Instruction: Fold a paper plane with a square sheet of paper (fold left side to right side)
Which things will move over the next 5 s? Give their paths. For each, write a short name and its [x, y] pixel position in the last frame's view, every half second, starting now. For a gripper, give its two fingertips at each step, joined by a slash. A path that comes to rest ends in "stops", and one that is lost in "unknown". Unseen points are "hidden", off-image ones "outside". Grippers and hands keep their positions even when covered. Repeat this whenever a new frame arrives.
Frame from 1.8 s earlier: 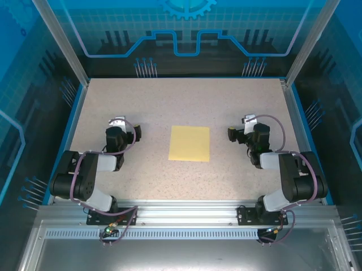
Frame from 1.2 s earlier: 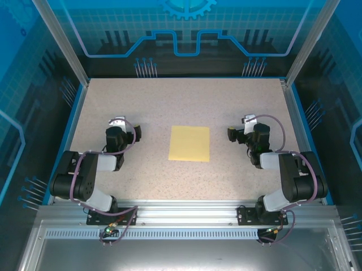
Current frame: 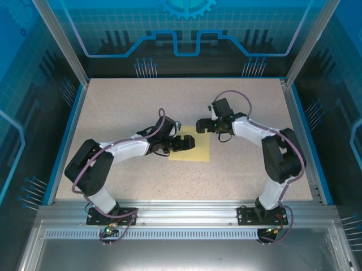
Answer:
yellow paper sheet: [189, 143] [189, 143] [189, 143] [189, 141] [190, 136] [193, 124] [193, 126] [192, 131] [189, 140] [189, 144] [193, 144]
robot's left gripper: [178, 148]/[193, 145] [177, 153]/[193, 149] [177, 153]/[193, 149] [177, 153]/[193, 149] [157, 136]/[171, 129] [163, 122]/[173, 122] [176, 125]/[179, 127] [177, 129]/[178, 130] [176, 144]/[176, 144] [177, 143]/[179, 142] [183, 143]/[191, 141]
robot's right gripper: [200, 128]/[217, 127] [195, 130]/[212, 129] [193, 134]/[207, 133] [190, 143]/[196, 143] [193, 138]/[195, 138] [199, 128]/[200, 127] [200, 130]/[200, 129] [209, 124]/[218, 122] [213, 132]/[223, 134] [198, 143]/[205, 145] [199, 144]/[205, 146]

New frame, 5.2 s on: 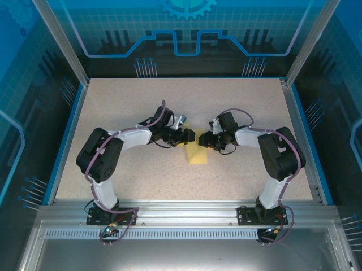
robot's left gripper: [187, 143]/[196, 140] [192, 143]/[198, 141] [193, 144]/[198, 143] [185, 141]/[194, 139] [180, 150]/[190, 146] [185, 149]/[193, 146] stops
robot's right gripper: [199, 144]/[205, 146] [204, 136]/[210, 140] [196, 133]/[201, 136] [201, 138]/[201, 138] [203, 141]/[203, 141] [203, 142]/[204, 143] [207, 138]/[213, 140] [211, 144]/[216, 146] [210, 144]/[216, 146] [210, 144]/[215, 145] [209, 142]/[213, 144]

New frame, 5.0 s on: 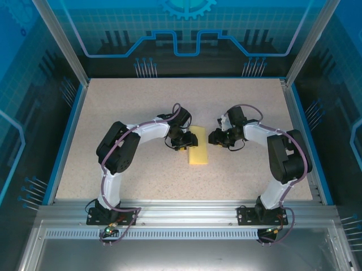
robot's left gripper: [186, 149]/[195, 147] [186, 149]/[195, 147] [186, 149]/[194, 147] [186, 149]/[194, 147] [186, 149]/[195, 147] [186, 149]/[195, 147] [185, 149]/[195, 147] [193, 142]/[200, 140] [192, 148]/[199, 146] stops
robot's right gripper: [209, 142]/[213, 144] [205, 145]/[209, 146] [209, 141]/[213, 142] [209, 140]/[212, 141] [205, 144]/[208, 145] [203, 147]/[205, 148] [203, 148]/[206, 149] [203, 148]/[205, 149] [203, 148]/[205, 149] [203, 148]/[206, 149] [199, 139]/[201, 140]

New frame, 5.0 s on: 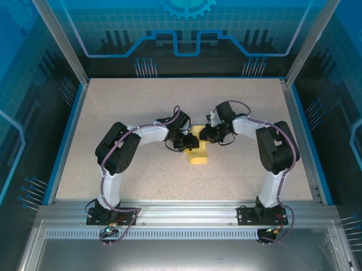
robot's left gripper: [191, 150]/[197, 149] [191, 151]/[197, 149] [190, 165]/[197, 165] [190, 157]/[197, 157] [194, 161]/[201, 161] [196, 170]/[203, 171] [193, 159]/[201, 159] [194, 159]/[202, 158] [194, 159]/[202, 158] [194, 159]/[202, 158] [195, 156]/[203, 155]
robot's right gripper: [199, 139]/[201, 140] [199, 143]/[201, 143] [199, 143]/[201, 144] [199, 143]/[201, 144] [199, 143]/[201, 144] [199, 143]/[201, 144] [199, 144]/[201, 144] [199, 143]/[201, 144] [210, 144]/[211, 145] [207, 160]/[208, 161] [207, 159]/[208, 160]

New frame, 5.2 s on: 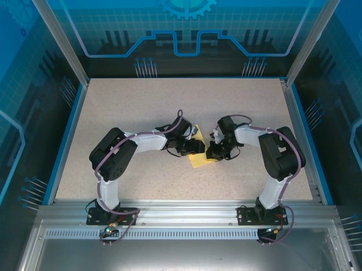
robot's left gripper: [195, 153]/[203, 152] [192, 150]/[201, 148] [185, 138]/[194, 135] [182, 132]/[191, 129] [171, 124]/[180, 120] [184, 146]/[194, 143] [188, 145]/[197, 142] [188, 147]/[197, 144] [188, 147]/[197, 144] [185, 146]/[195, 143] [192, 155]/[203, 160]
robot's right gripper: [207, 159]/[208, 160] [208, 160]/[208, 160] [208, 160]/[208, 160] [207, 159]/[208, 160] [205, 155]/[210, 155] [205, 151]/[212, 153] [205, 152]/[212, 153] [205, 151]/[213, 153] [204, 151]/[211, 153] [200, 150]/[205, 152] [198, 146]/[203, 149]

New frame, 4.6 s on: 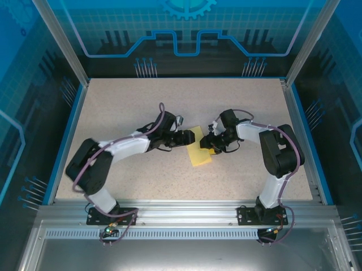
robot's left gripper: [183, 142]/[194, 140] [195, 157]/[207, 163] [202, 153]/[215, 161] [200, 154]/[207, 159] [203, 156]/[204, 156] [202, 157]/[202, 157] [199, 154]/[199, 154] [196, 153]/[196, 153] [192, 152]/[193, 152] stops
robot's right gripper: [199, 149]/[204, 152] [197, 143]/[202, 146] [197, 141]/[201, 145] [197, 142]/[201, 145] [197, 142]/[202, 146] [201, 131]/[207, 136] [216, 131]/[218, 133] [207, 156]/[208, 156] [206, 159]/[207, 160] stops

